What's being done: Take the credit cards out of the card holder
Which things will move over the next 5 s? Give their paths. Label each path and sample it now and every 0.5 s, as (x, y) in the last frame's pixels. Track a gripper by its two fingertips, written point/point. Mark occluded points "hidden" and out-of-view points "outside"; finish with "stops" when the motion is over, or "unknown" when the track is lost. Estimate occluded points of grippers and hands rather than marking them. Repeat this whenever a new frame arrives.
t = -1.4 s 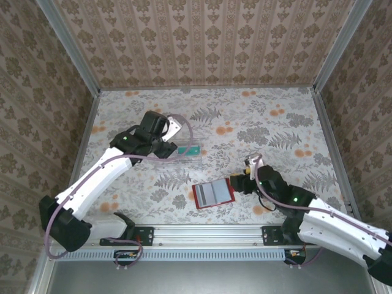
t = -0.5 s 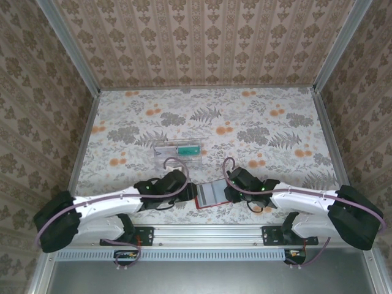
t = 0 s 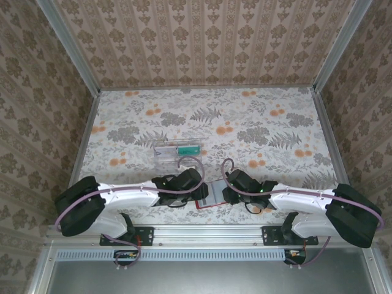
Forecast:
robot's left gripper: (198, 191)/(205, 190) (199, 193)/(207, 192) (203, 191)/(213, 190) (210, 189)/(221, 188) (208, 189)/(218, 189) (198, 192)/(205, 192) (197, 196)/(204, 196) (198, 196)/(204, 196) (198, 195)/(205, 195) (197, 195)/(204, 195) (201, 188)/(207, 187)
robot's right gripper: (225, 193)/(230, 192) (225, 194)/(230, 192) (226, 194)/(231, 192) (225, 193)/(231, 192) (232, 187)/(240, 185) (226, 192)/(235, 190) (222, 194)/(229, 192) (215, 192)/(222, 190) (217, 186)/(225, 184) (220, 189)/(228, 187) (228, 189)/(230, 189)

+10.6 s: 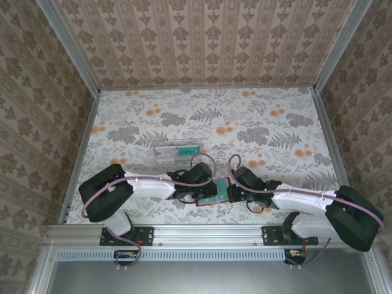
teal credit card: (221, 190) (220, 189) (219, 189) (215, 190) (215, 190) stops
robot's left gripper: (213, 192)/(215, 192) (212, 192)/(213, 192) (209, 193)/(209, 192) (206, 193)/(207, 193) (204, 192)/(205, 192) (198, 193)/(199, 193) (198, 193)/(199, 193) (198, 191)/(199, 190) (204, 191)/(206, 190) (206, 191)/(209, 190) (207, 190)/(207, 190)
robot's right gripper: (229, 192)/(229, 192) (228, 192)/(228, 192) (227, 192)/(227, 191) (223, 193)/(223, 193) (223, 194)/(225, 194) (221, 193)/(223, 193) stops

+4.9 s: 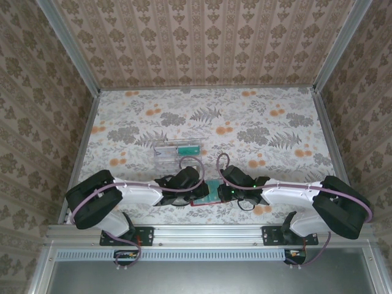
teal credit card: (213, 190) (209, 191) (202, 191) (192, 189) (184, 186) hidden hidden hidden hidden hidden hidden
robot's left gripper: (208, 191)/(208, 191) (204, 192)/(204, 192) (197, 192)/(197, 192) (188, 191)/(188, 191) (179, 174)/(179, 174) (182, 149)/(182, 149) (186, 154)/(186, 154) (190, 153)/(190, 153) (189, 151)/(189, 151) (189, 151)/(189, 153) (184, 145)/(185, 151)
robot's right gripper: (219, 193)/(221, 192) (219, 193)/(221, 192) (220, 192)/(221, 192) (223, 193)/(225, 192) (217, 187)/(233, 183) (226, 179)/(245, 174) (233, 178)/(252, 175) stops

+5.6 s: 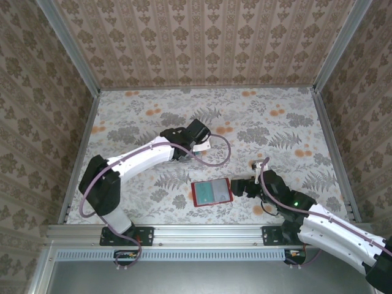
robot's left gripper: (184, 142)/(186, 150) (178, 151)/(190, 159) (183, 181)/(193, 182) (193, 189)/(196, 190) (192, 191)/(195, 191) (190, 194)/(193, 194) (191, 194)/(194, 194) (191, 194)/(194, 194) (191, 194)/(194, 194) (188, 188)/(192, 189) (203, 187)/(206, 187)
robot's right gripper: (232, 181)/(251, 178) (229, 186)/(240, 184) (221, 191)/(230, 188) (218, 192)/(230, 189) (216, 191)/(228, 188) (215, 194)/(228, 191) (212, 194)/(225, 191) (209, 195)/(221, 192) (204, 194)/(216, 192) (207, 193)/(217, 191) (222, 192)/(227, 191)

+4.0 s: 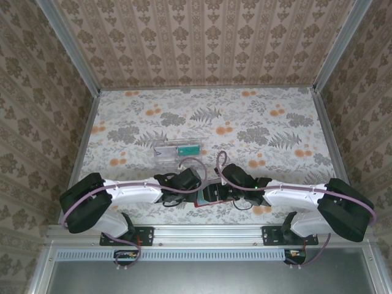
robot's left gripper: (191, 194)/(194, 194) (188, 188)/(192, 189) (203, 187)/(206, 187) (208, 190)/(211, 189) (208, 190)/(211, 190) (208, 190)/(211, 190) (207, 192)/(210, 191) (206, 190)/(209, 189) (209, 191)/(212, 190) stops
robot's right gripper: (204, 194)/(216, 192) (207, 193)/(217, 191) (222, 192)/(227, 191) (223, 193)/(227, 192) (225, 193)/(227, 192) (222, 192)/(224, 191) stops

